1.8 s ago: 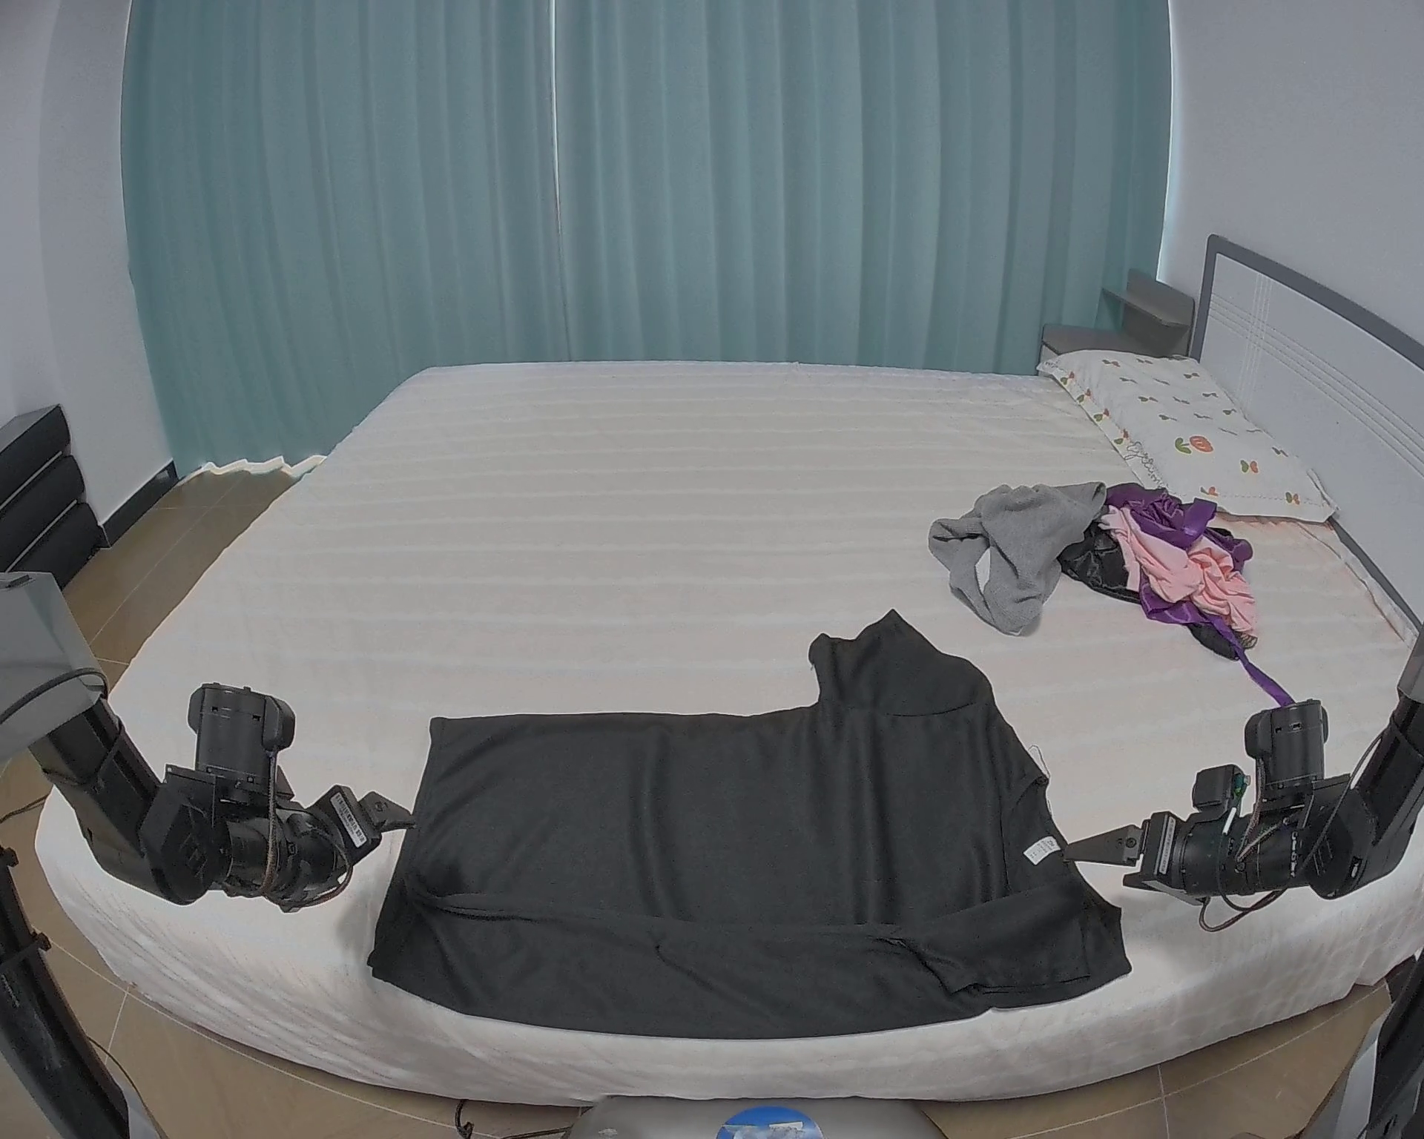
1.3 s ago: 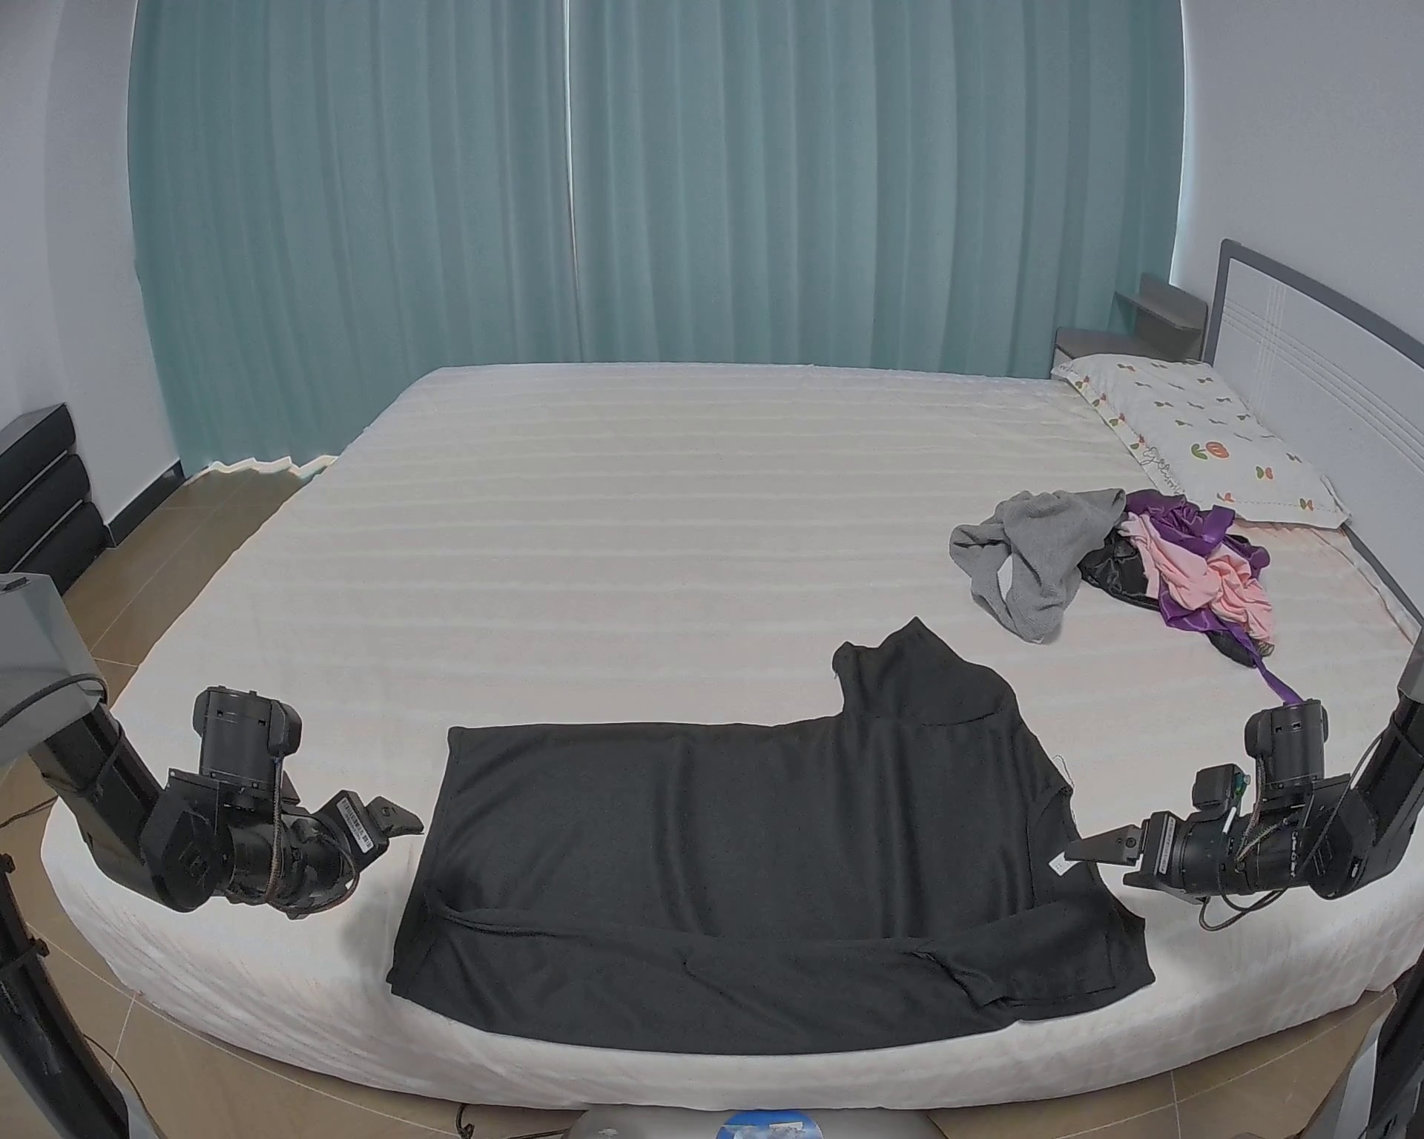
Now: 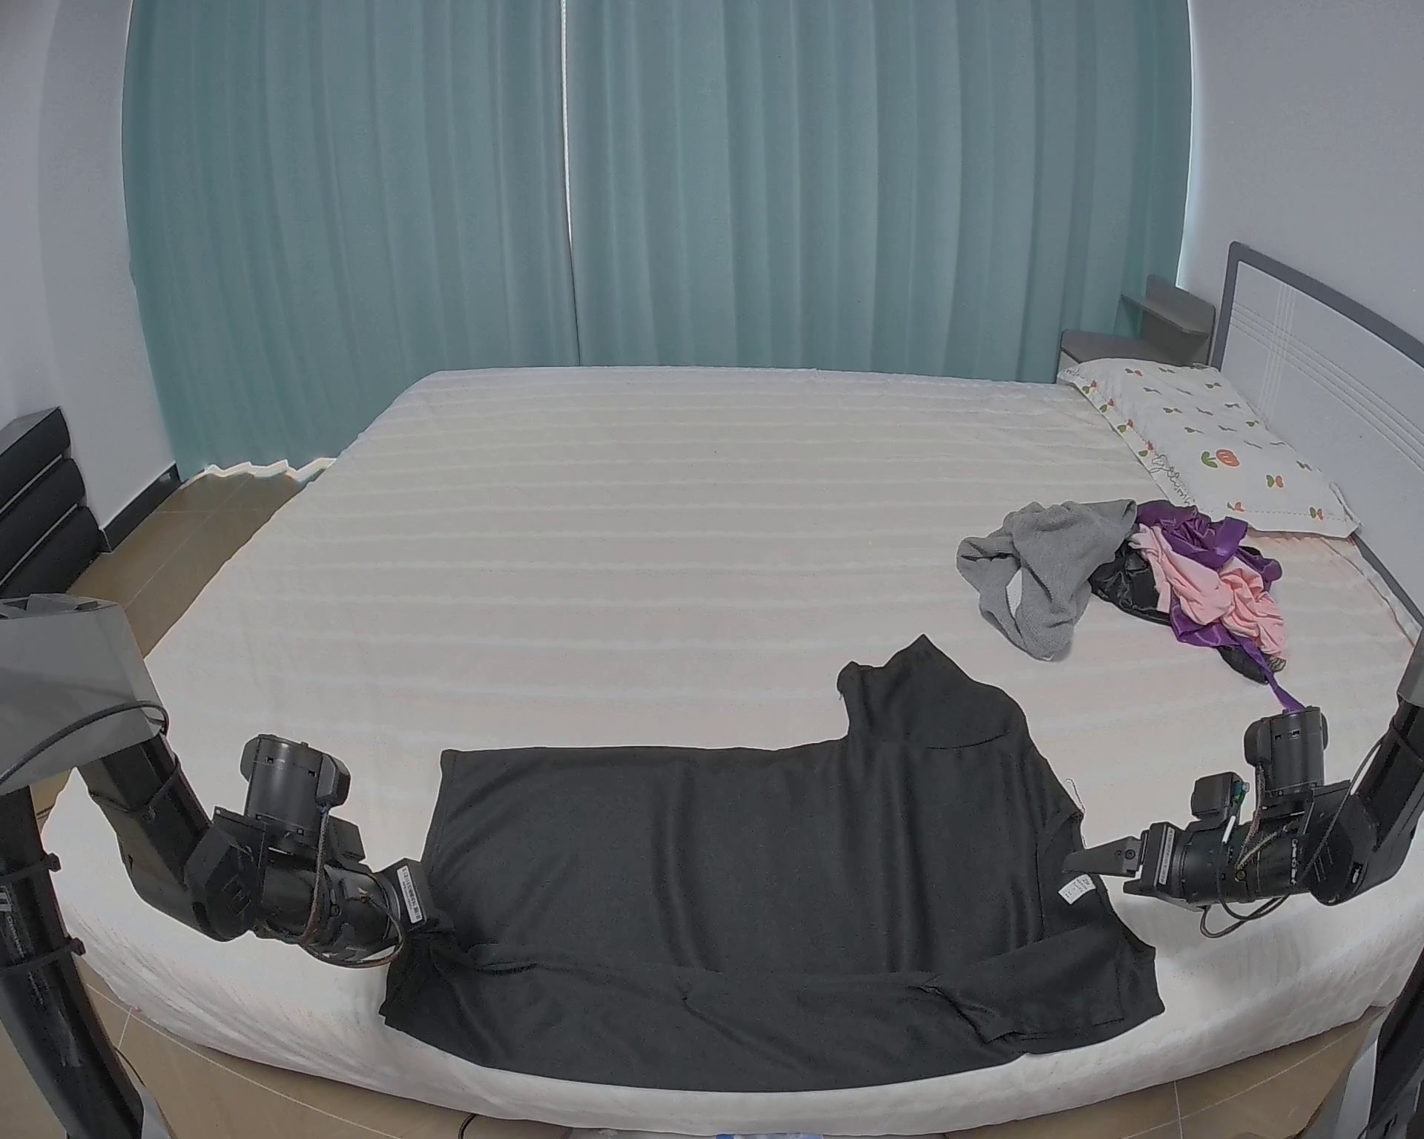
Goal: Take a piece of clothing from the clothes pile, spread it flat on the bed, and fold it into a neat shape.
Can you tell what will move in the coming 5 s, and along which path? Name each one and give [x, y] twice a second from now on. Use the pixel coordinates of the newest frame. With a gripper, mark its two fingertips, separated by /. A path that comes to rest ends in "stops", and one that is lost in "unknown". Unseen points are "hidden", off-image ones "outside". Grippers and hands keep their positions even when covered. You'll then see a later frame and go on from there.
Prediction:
robot's left gripper: [440, 928]/[449, 924] [410, 908]/[415, 906] [409, 909]/[414, 907] [410, 910]/[415, 907] [411, 911]/[415, 908] [410, 912]/[414, 910] [393, 913]/[398, 910] [375, 934]/[380, 931] [359, 942]/[363, 939] [352, 940]/[356, 937] [382, 904]/[387, 900]
robot's right gripper: [1068, 867]/[1127, 890] [1063, 889]/[1119, 896] [1059, 911]/[1111, 909] [1057, 926]/[1108, 916] [1072, 931]/[1108, 925] [1098, 924]/[1100, 924] [1123, 898]/[1125, 897] [1142, 912]/[1145, 911] [1160, 925]/[1162, 924] [1166, 929]/[1169, 928] [1135, 898]/[1138, 898]

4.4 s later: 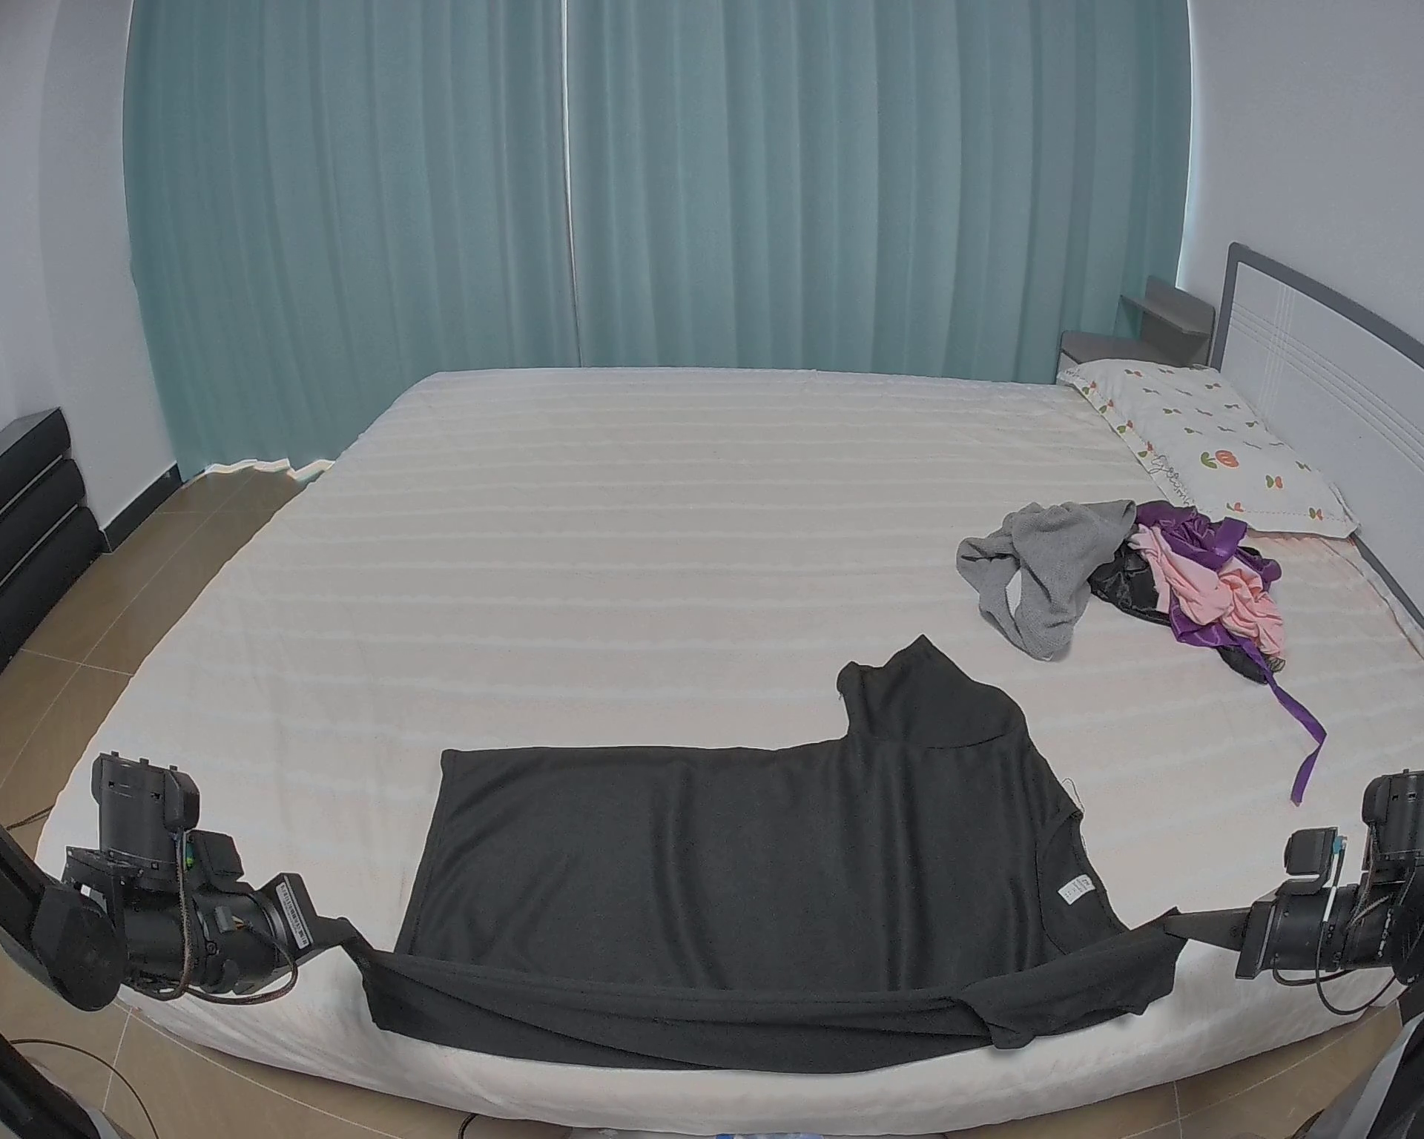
black T-shirt: [779, 885] [778, 885] [777, 885] [777, 885] [777, 885] [777, 864] [777, 828] stops
robot's left gripper: [347, 937]/[352, 934] [376, 910]/[380, 907] [403, 910]/[408, 907] [407, 916]/[413, 912] [371, 938]/[442, 884] [357, 946]/[423, 884] [365, 959]/[430, 896] [369, 963]/[433, 900] [371, 968]/[436, 906] stops
robot's right gripper: [1168, 927]/[1170, 926] [1143, 905]/[1146, 904] [1095, 892]/[1098, 892] [1090, 894]/[1093, 894] [1078, 872]/[1126, 882] [1091, 887]/[1136, 906] [1089, 864]/[1131, 884] [1030, 871]/[1075, 924] [1010, 869]/[1053, 928] [985, 863]/[1032, 920] [990, 876]/[1040, 932]

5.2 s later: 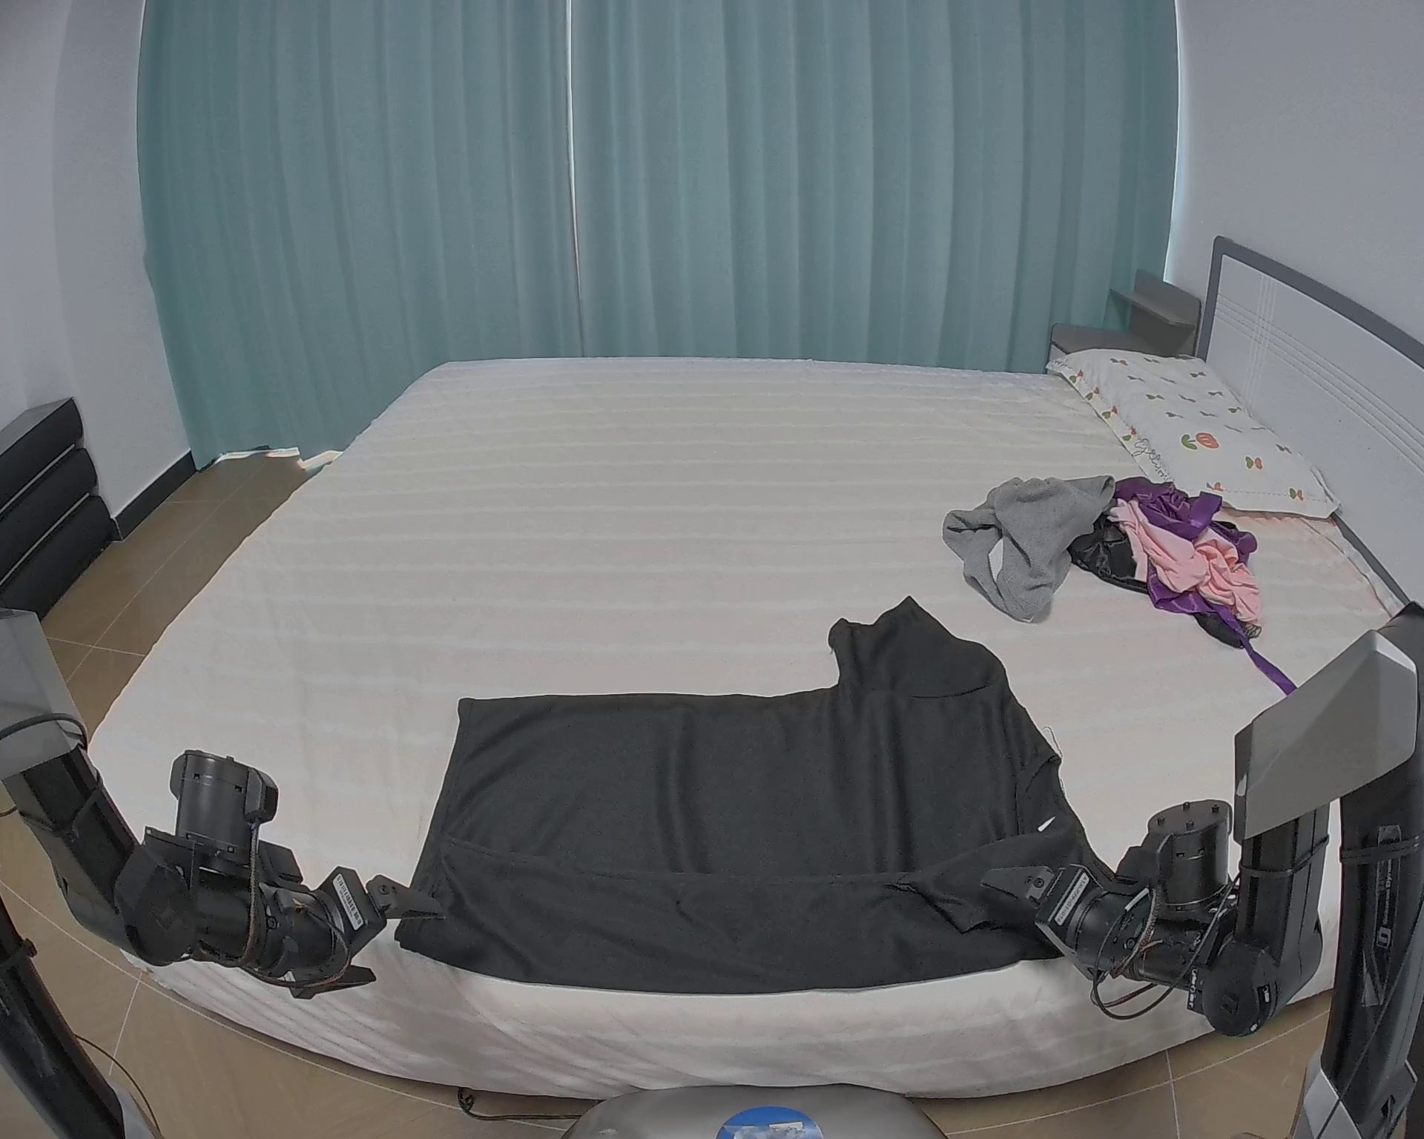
black T-shirt: [777, 823] [777, 823] [777, 823] [777, 823] [777, 823] [777, 823] [777, 824] [777, 825] [777, 826] [777, 831] [777, 862]
robot's right gripper: [990, 882]/[1041, 937] [997, 880]/[1027, 912] [1017, 900]/[1020, 903] [1022, 901]/[1048, 924] [1041, 868]/[1095, 917] [1044, 876]/[1096, 913] [1045, 895]/[1077, 918] [1076, 909]/[1079, 912] [1086, 909]/[1093, 915] [1078, 865]/[1125, 909] [1094, 833]/[1137, 880]

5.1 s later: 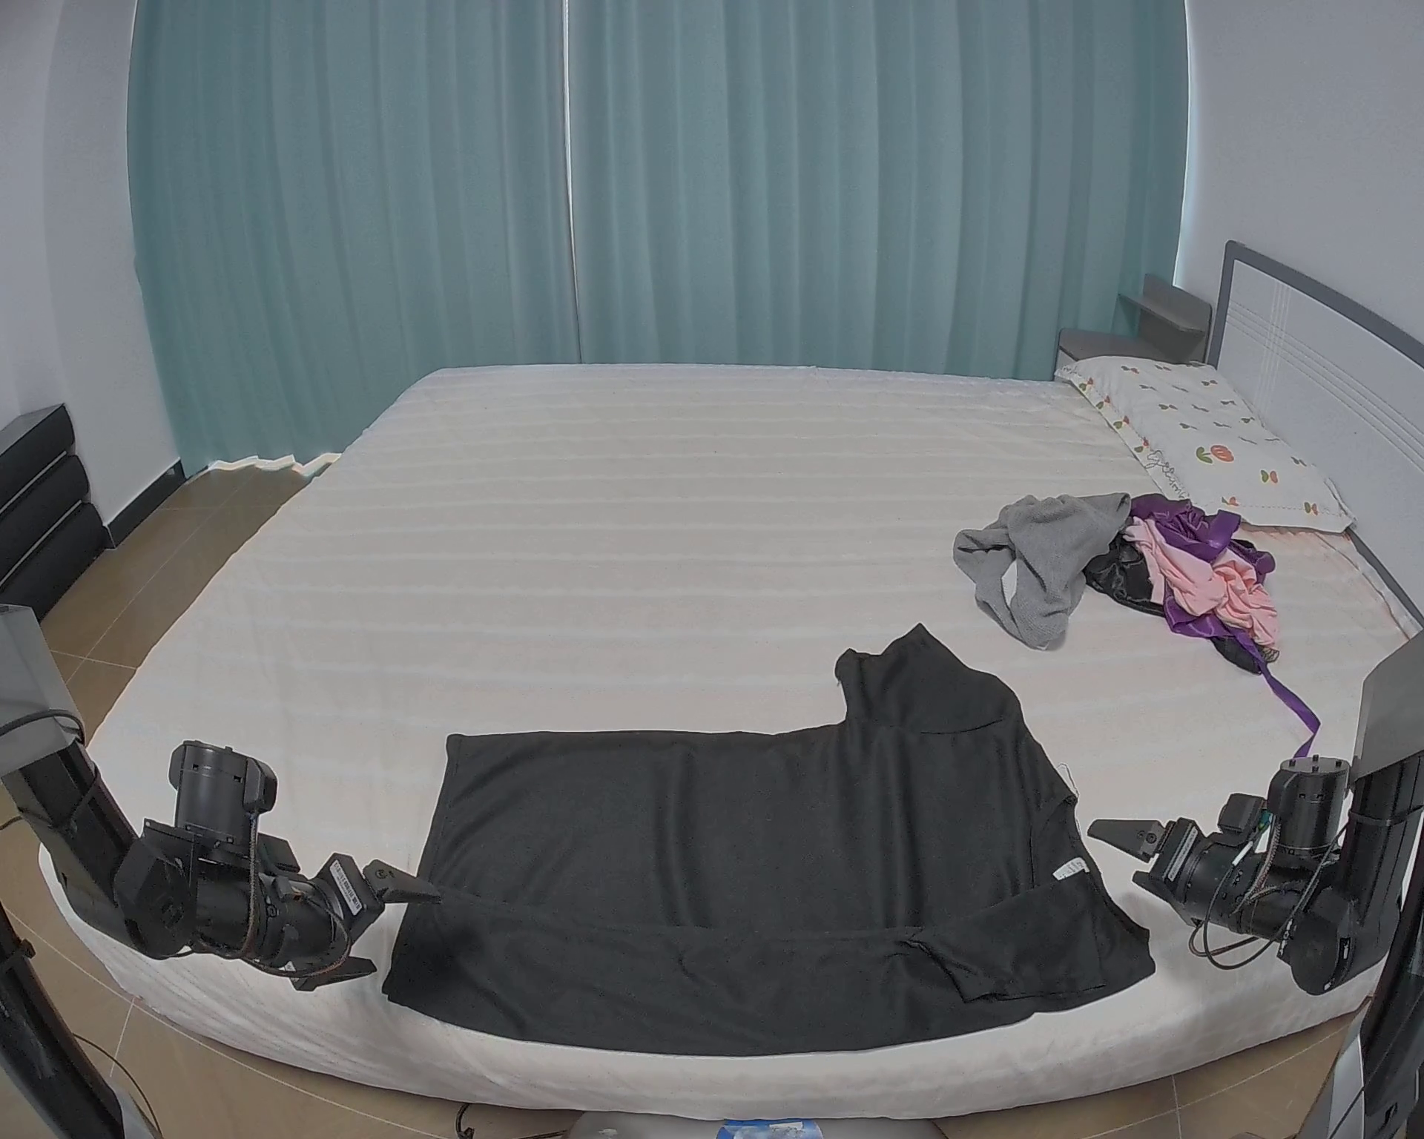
robot's left gripper: [373, 967]/[436, 900] [375, 934]/[436, 865] [393, 823]/[452, 751] [430, 758]/[493, 705] [441, 760]/[504, 712] [463, 748]/[470, 742] [451, 732]/[455, 729] [440, 714]/[443, 711] [432, 718]/[435, 715] [432, 719]/[435, 715] [417, 696]/[420, 693]
robot's right gripper: [1094, 831]/[1137, 879] [1092, 834]/[1136, 881] [1090, 836]/[1134, 883] [1088, 843]/[1132, 890] [1079, 852]/[1124, 898] [1078, 835]/[1124, 881] [1042, 750]/[1091, 796] [990, 679]/[1047, 721] [971, 672]/[1028, 711] [999, 694]/[1003, 696] [1018, 664]/[1021, 667]

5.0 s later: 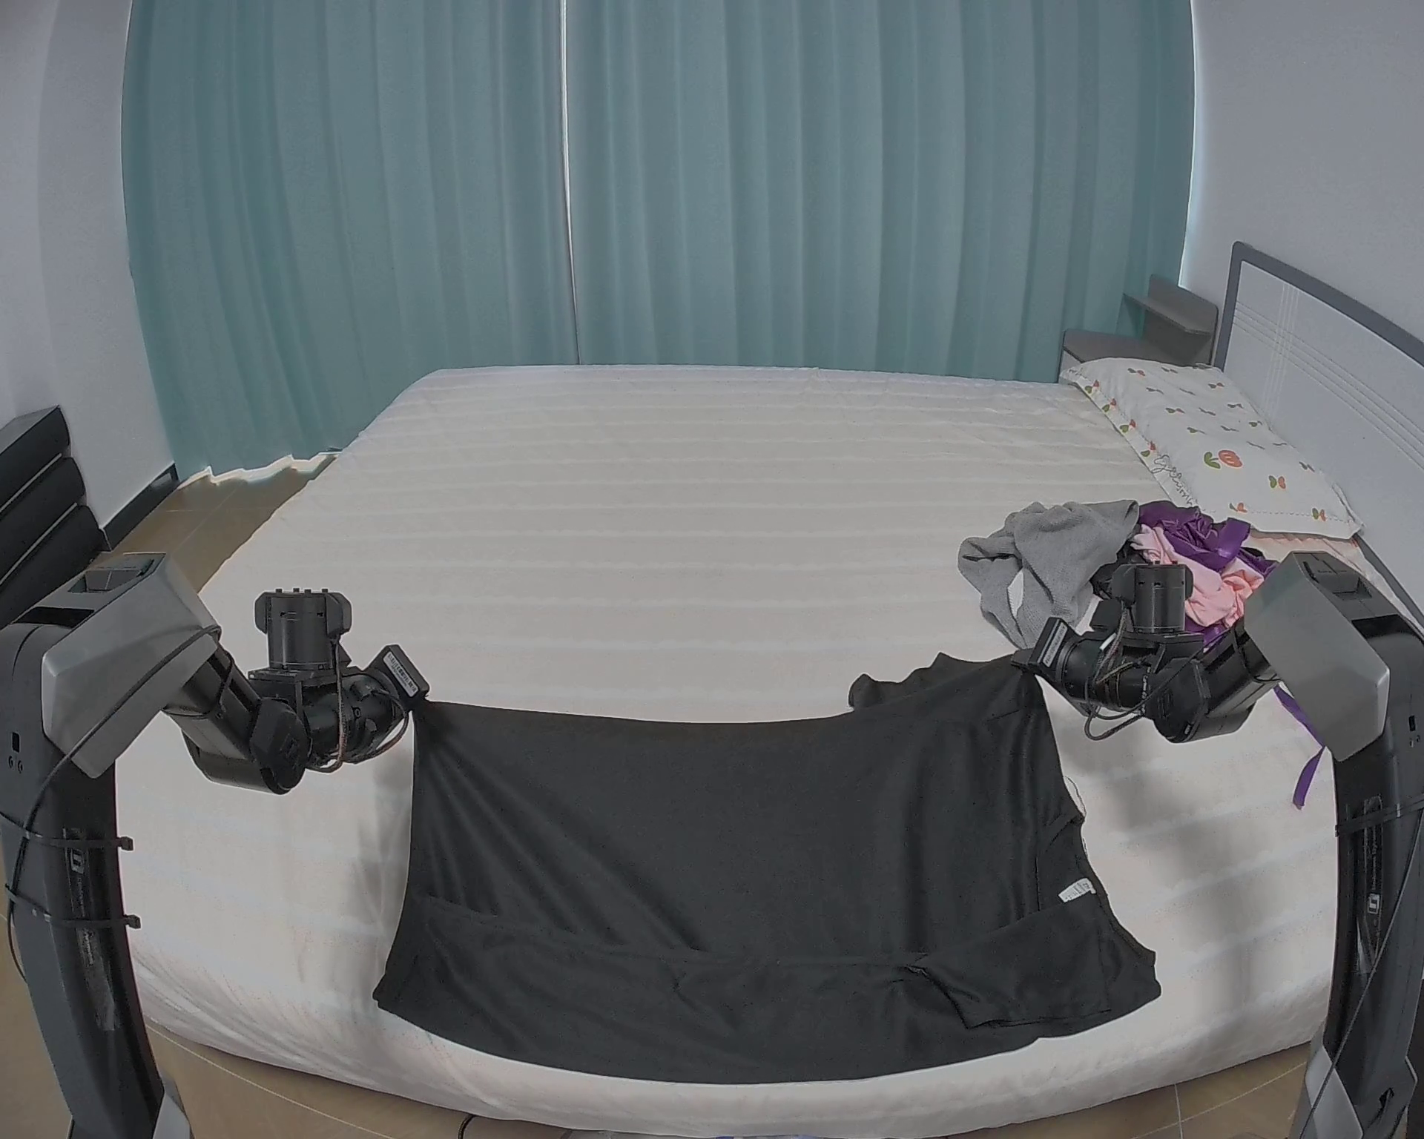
black T-shirt: [761, 876] [759, 868] [759, 865] [761, 872] [761, 876] [761, 892] [763, 921] stops
robot's left gripper: [417, 696]/[420, 693] [404, 685]/[408, 681] [402, 680]/[406, 676] [411, 692]/[414, 689] [410, 698]/[413, 695] [403, 722]/[406, 719] [399, 774]/[403, 771] [411, 832]/[415, 829] [392, 860]/[437, 828] [377, 827]/[446, 773] [415, 813]/[483, 762]
robot's right gripper: [1018, 664]/[1021, 667] [1028, 647]/[1031, 650] [1035, 645]/[1038, 648] [1041, 652]/[1044, 656] [1047, 661]/[1050, 664] [1068, 708]/[1071, 711] [1083, 798]/[1086, 801] [1078, 862]/[1081, 864] [1065, 880]/[1089, 891] [1069, 814]/[1119, 854] [1064, 786]/[1115, 828]

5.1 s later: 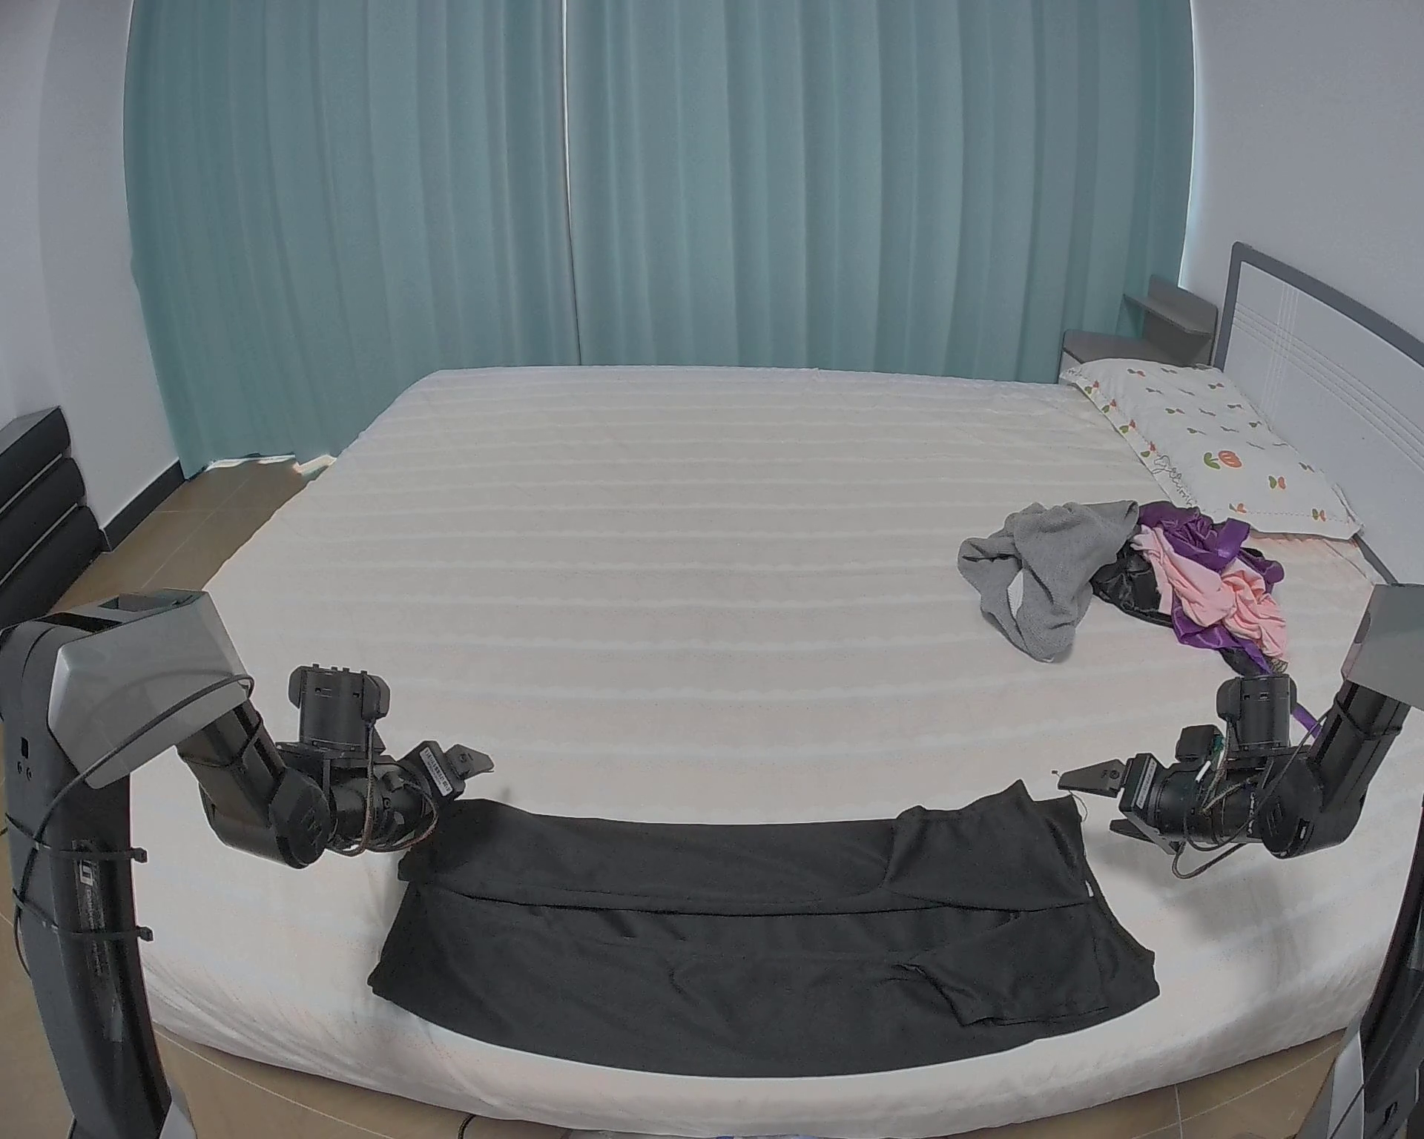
black T-shirt: [763, 930] [763, 930] [763, 930] [763, 930] [763, 930] [763, 930] [763, 930] [763, 921] [763, 865] stops
robot's left gripper: [417, 816]/[485, 767] [426, 796]/[430, 793] [408, 786]/[411, 783] [410, 790]/[414, 786] [410, 792]/[414, 789] [413, 797]/[417, 794] [378, 820]/[441, 762] [363, 865]/[425, 799] [377, 911]/[444, 850] [392, 912]/[446, 866] [393, 929]/[397, 926]
robot's right gripper: [1063, 786]/[1114, 828] [1057, 784]/[1108, 825] [1048, 783]/[1099, 823] [1038, 784]/[1090, 823] [1062, 799]/[1065, 802] [1073, 790]/[1076, 792] [1055, 751]/[1104, 798] [1080, 785]/[1128, 837] [1083, 804]/[1130, 856] stops

